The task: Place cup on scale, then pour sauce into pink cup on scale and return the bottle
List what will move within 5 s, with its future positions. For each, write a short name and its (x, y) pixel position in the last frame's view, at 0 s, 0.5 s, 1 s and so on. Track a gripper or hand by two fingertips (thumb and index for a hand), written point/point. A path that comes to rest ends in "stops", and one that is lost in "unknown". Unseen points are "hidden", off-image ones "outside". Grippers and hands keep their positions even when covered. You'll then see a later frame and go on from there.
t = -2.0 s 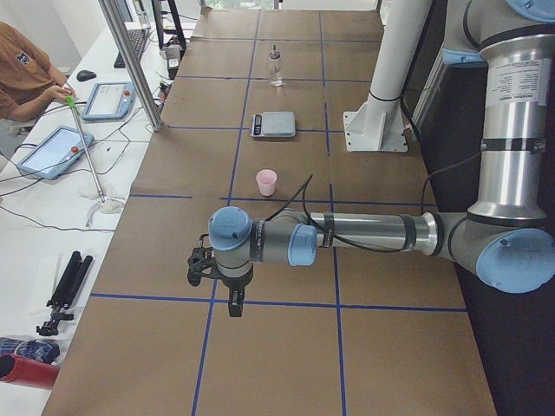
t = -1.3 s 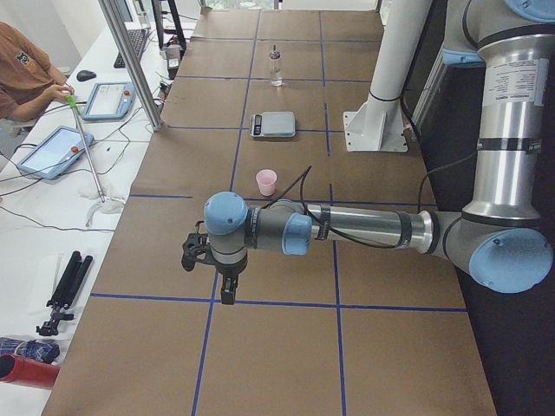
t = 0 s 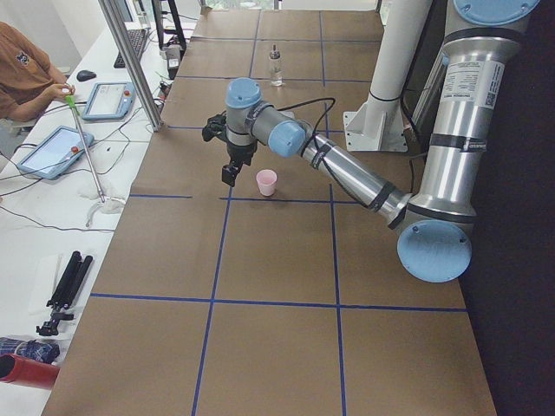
pink cup: (266, 182) (266, 182) (266, 182) (266, 182) (266, 182) (266, 182) (266, 182) (267, 180) (269, 165) (272, 136) (274, 107)
robot's left gripper: (232, 185)/(247, 166) (251, 181)/(258, 161) (265, 189)/(267, 170) (262, 197)/(265, 179) (265, 196)/(268, 178) (265, 196)/(268, 179) (266, 192)/(267, 183) (267, 189)/(267, 187) (270, 175)/(270, 174) (271, 135)/(271, 134) (277, 112)/(277, 111)

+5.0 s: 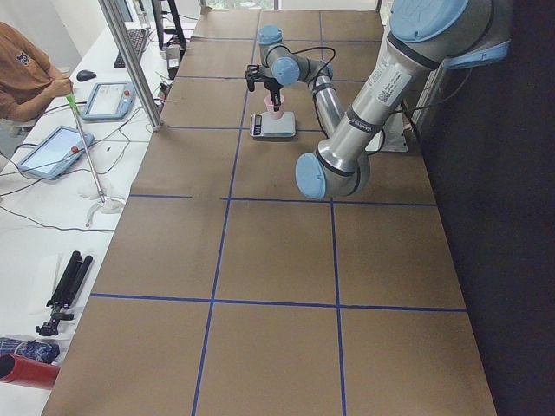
hand on the left: (68, 81)/(71, 84) (67, 80)/(71, 83) (67, 80)/(70, 83) (67, 80)/(71, 83) (68, 81)/(75, 80) (69, 82)/(77, 78) (69, 82)/(77, 78) (70, 83)/(79, 79) (72, 84)/(83, 80) (71, 82)/(80, 79) (70, 81)/(77, 79)
robot's left gripper: (277, 112)/(277, 111) (278, 111)/(278, 111) (280, 116)/(280, 116) (281, 118)/(279, 113) (279, 116)/(276, 101) (273, 107)/(271, 90) (264, 112)/(264, 95) (253, 122)/(256, 105) (244, 137)/(250, 121) (238, 155)/(249, 139) (232, 173)/(247, 157)
robot's right gripper: outside outside outside outside outside outside (302, 12)/(301, 5) (300, 41)/(300, 32) (298, 52)/(297, 43) (296, 56)/(295, 47) (292, 59)/(291, 49)

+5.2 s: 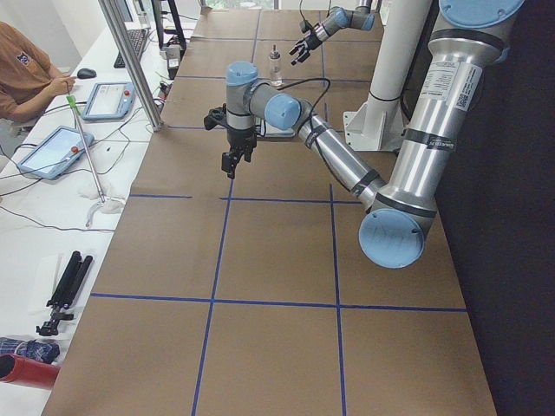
clear glass sauce bottle: (275, 68) (275, 68) (275, 68) (275, 68) (275, 68) (275, 68) (272, 65) (266, 59) (262, 54) (265, 53) (269, 52)
hand on the left: (69, 81)/(75, 79) (65, 84)/(71, 85) (61, 87)/(66, 91) (59, 88)/(65, 94) (69, 85)/(76, 85) (78, 81)/(86, 77) (85, 79)/(93, 72) stops
hand on the right: (67, 81)/(72, 87) (64, 82)/(69, 86) (62, 82)/(67, 85) (61, 81)/(67, 84) (66, 77)/(74, 77) (71, 73)/(81, 71) (76, 70)/(87, 67) (78, 70)/(89, 67) stops
robot's left gripper: (232, 178)/(247, 163) (230, 193)/(248, 178) (229, 195)/(246, 180) (228, 194)/(245, 179) (227, 194)/(244, 178) (227, 194)/(244, 178) (226, 193)/(243, 177) (225, 193)/(242, 177) (224, 196)/(241, 180) (209, 214)/(233, 200) (211, 264)/(233, 242)
robot's right gripper: (291, 62)/(290, 52) (290, 67)/(288, 57) (288, 70)/(285, 60) (282, 71)/(279, 61) (276, 73)/(274, 62) (272, 74)/(271, 64) (269, 72)/(268, 65) (263, 63)/(261, 55) (256, 59)/(254, 49) (258, 60)/(254, 47) (261, 60)/(257, 46)

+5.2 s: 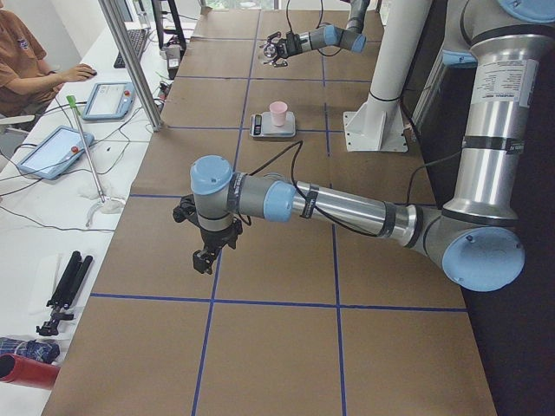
clear glass sauce bottle: (270, 52) (271, 60) (272, 66) (271, 68) (271, 70) (269, 70) (268, 70) stops
black computer mouse: (86, 74) (86, 74) (86, 74) (86, 74) (86, 74) (87, 73) (89, 73) (92, 71) (98, 64) (96, 65) (93, 68)
hand on the left: (87, 77)/(96, 73) (87, 77)/(96, 73) (87, 77)/(96, 74) (87, 77)/(96, 73) (87, 77)/(96, 73) (85, 77)/(94, 73) (83, 77)/(92, 73) (81, 77)/(89, 75) (78, 76)/(86, 79) stops
hand on the right: (81, 69)/(92, 68) (81, 69)/(92, 68) (81, 69)/(92, 68) (81, 69)/(91, 68) (81, 69)/(91, 68) (76, 70)/(86, 68) (71, 72)/(80, 69) stops
robot's left gripper: (210, 271)/(232, 248) (208, 280)/(231, 258) (207, 285)/(230, 262) (205, 285)/(229, 262) (204, 285)/(227, 262) stops
robot's right gripper: (263, 61)/(260, 46) (270, 68)/(267, 53) (269, 75)/(266, 61) (267, 74)/(264, 60) (265, 73)/(264, 61) (264, 72)/(262, 61) (261, 69)/(260, 58) stops

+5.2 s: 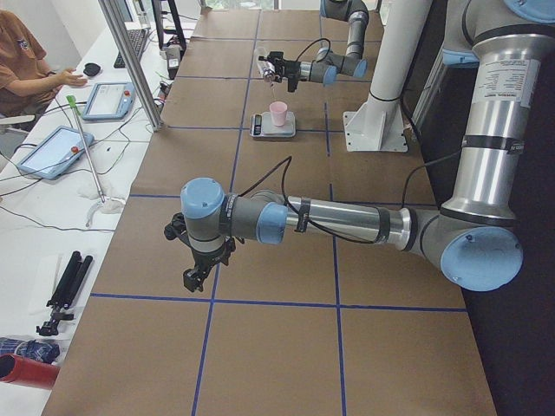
hand on the left: (78, 77)/(88, 81) (78, 77)/(88, 81) (78, 77)/(88, 81) (79, 77)/(88, 81) (79, 77)/(88, 81) (79, 77)/(88, 81) (79, 77)/(88, 81) (79, 77)/(88, 81) (79, 77)/(88, 81) (83, 77)/(92, 77) (86, 76)/(96, 72)
robot's left gripper: (201, 288)/(224, 265) (199, 286)/(223, 263) (197, 283)/(221, 260) (196, 281)/(220, 259) (195, 277)/(220, 255) (194, 271)/(219, 250) stops

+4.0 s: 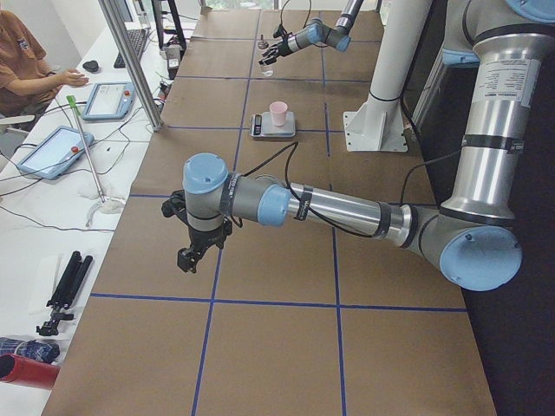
hand on the left: (79, 77)/(88, 81) (83, 77)/(92, 76) (87, 76)/(96, 72) stops
hand on the right: (68, 73)/(79, 71) (72, 71)/(82, 69) (75, 70)/(85, 67) (73, 71)/(84, 69) (73, 72)/(84, 69) (73, 72)/(84, 69) (75, 71)/(87, 69) (79, 71)/(91, 69) stops
robot's right gripper: (259, 61)/(262, 54) (261, 64)/(263, 56) (262, 65)/(265, 58) (263, 66)/(265, 58) (263, 66)/(265, 59) (264, 67)/(267, 57) (266, 68)/(268, 57) (275, 73)/(277, 63) (289, 69)/(290, 58) (302, 60)/(303, 47) (295, 42)/(296, 27)

